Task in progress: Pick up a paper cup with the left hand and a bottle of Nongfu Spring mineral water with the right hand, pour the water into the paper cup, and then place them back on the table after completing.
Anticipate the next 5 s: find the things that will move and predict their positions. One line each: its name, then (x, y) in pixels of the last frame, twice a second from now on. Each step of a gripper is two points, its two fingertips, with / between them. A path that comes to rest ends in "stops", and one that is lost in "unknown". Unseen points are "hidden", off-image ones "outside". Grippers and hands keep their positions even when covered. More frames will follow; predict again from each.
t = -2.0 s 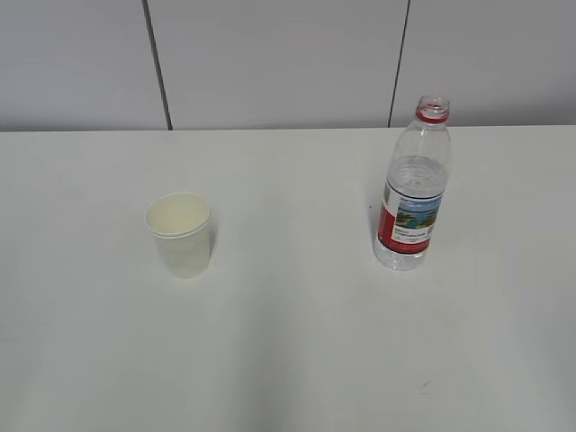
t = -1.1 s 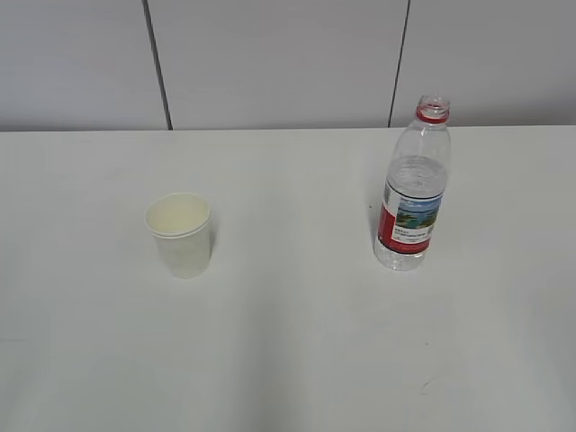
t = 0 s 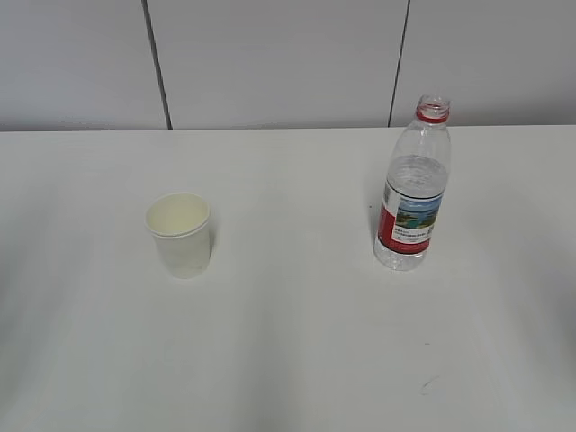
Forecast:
robot's left gripper: outside outside outside/(2, 172) (36, 226)/(55, 229) (60, 258)/(85, 265) (86, 257)/(127, 276) (155, 242)/(191, 261) (178, 234)/(211, 250) (183, 236)/(207, 248) stops
robot's right gripper: outside outside outside outside outside outside outside outside outside (546, 160)/outside (469, 186)/(515, 175)

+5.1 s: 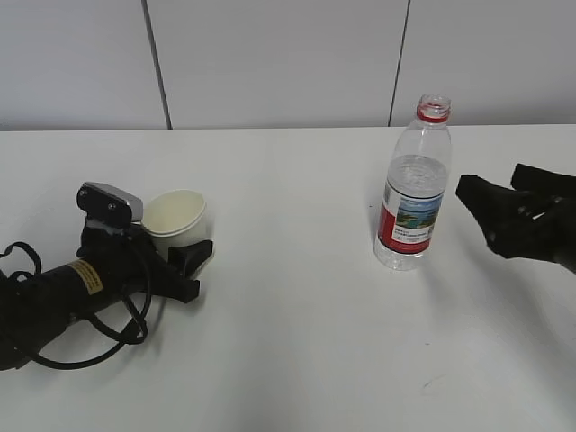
white paper cup: (178, 232) (178, 232) (178, 232) (178, 232) (178, 232) (178, 232) (193, 238) (220, 250) (251, 256) (263, 258) (278, 260)
clear water bottle with red label: (413, 187) (413, 187) (413, 187) (413, 187) (413, 186) (413, 183) (413, 181) (412, 181) (412, 181) (406, 177) (389, 171)
robot's left gripper: (184, 236)/(206, 247) (181, 235)/(204, 246) (182, 235)/(205, 246) (185, 237)/(207, 248) (185, 236)/(207, 248) (185, 237)/(207, 248) (192, 240)/(213, 253) (224, 253)/(243, 271) (265, 263)/(283, 283) (267, 260)/(285, 279) (295, 262)/(313, 284)
robot's right gripper: (466, 186)/(511, 177) (458, 189)/(502, 182) (446, 206)/(494, 196) (414, 221)/(457, 210) (395, 211)/(435, 198) (382, 203)/(419, 190) (388, 199)/(412, 190) (387, 200)/(409, 190) (386, 202)/(407, 190) (384, 196)/(405, 181) (364, 188)/(381, 166)

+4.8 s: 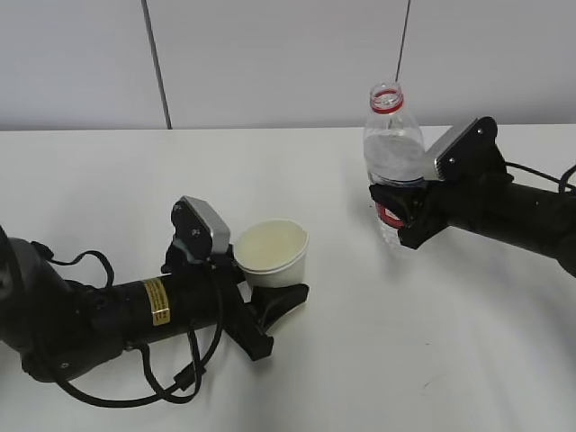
white paper cup: (273, 265) (286, 253) (289, 250) (291, 251) stops
clear water bottle with red label: (396, 171) (379, 170) (372, 173) (374, 168) (376, 164) (377, 160) (374, 157) stops
robot's left gripper: (283, 270)/(302, 292) (298, 254)/(317, 276) (299, 254)/(318, 276) (303, 256)/(322, 278) stops
robot's right gripper: (375, 190)/(393, 170) (361, 189)/(376, 164) (363, 190)/(374, 161) (370, 171)/(379, 140) (375, 168)/(380, 137) (380, 164)/(384, 133) (372, 162)/(375, 132) (377, 158)/(379, 129) (381, 156)/(382, 126) stops

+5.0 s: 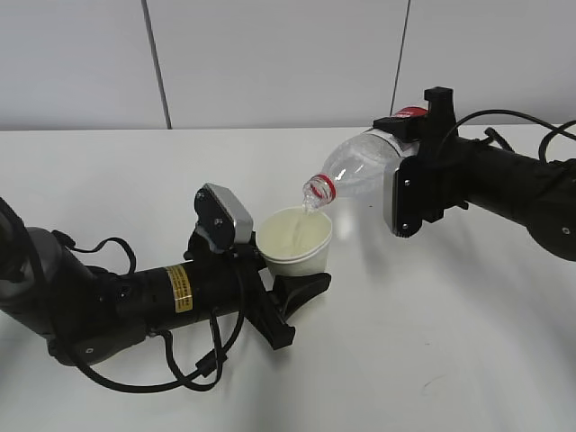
white paper cup: (294, 253) (294, 253) (294, 253) (294, 253) (293, 252) (290, 247) (283, 245) (252, 231) (215, 220) (187, 212) (184, 213)
clear water bottle with red label: (375, 155) (376, 153) (377, 153) (378, 156) (379, 154) (388, 137) (397, 127) (402, 133) stops
robot's left gripper: (304, 257)/(323, 279) (304, 257)/(323, 280) (304, 257)/(323, 280) (303, 257)/(322, 280) (302, 255)/(321, 277) (298, 252)/(318, 272) (291, 253)/(312, 272) (265, 238)/(285, 254) (219, 226)/(240, 238) (192, 217)/(215, 228) (189, 219)/(212, 229)
robot's right gripper: (383, 154)/(383, 125) (384, 152)/(384, 123) (384, 151)/(385, 122) (384, 155)/(387, 125) (382, 156)/(390, 126) (380, 152)/(400, 127) (378, 149)/(402, 135) (379, 154)/(403, 146) stops

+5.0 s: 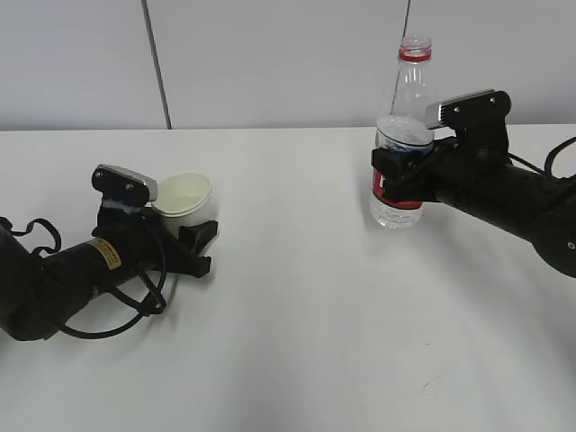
clear water bottle with red label: (403, 138) (403, 138) (403, 138) (399, 150) (395, 162) (391, 169) (389, 172) stops
robot's left gripper: (189, 219)/(212, 229) (185, 218)/(215, 231) (173, 219)/(205, 233) (136, 229)/(174, 242) (129, 223)/(167, 236) (129, 222)/(167, 235) (129, 222)/(167, 234) (128, 222)/(167, 235) (118, 216)/(158, 230) (95, 181)/(139, 193) (72, 136)/(119, 143)
robot's right gripper: (379, 157)/(403, 149) (379, 157)/(403, 149) (379, 157)/(403, 149) (377, 168)/(401, 160) (369, 183)/(391, 177) (363, 186)/(394, 176) (362, 191)/(400, 178) (379, 214)/(419, 203) (412, 201)/(455, 189) (465, 141)/(518, 129) (530, 44)/outside

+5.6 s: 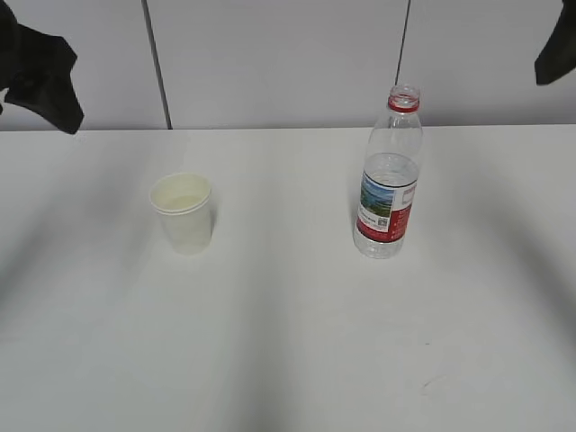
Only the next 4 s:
robot's left gripper: (12, 112)/(69, 116) outside/(20, 134) outside outside stops
robot's right gripper: (551, 74)/outside (542, 85)/outside outside outside outside stops

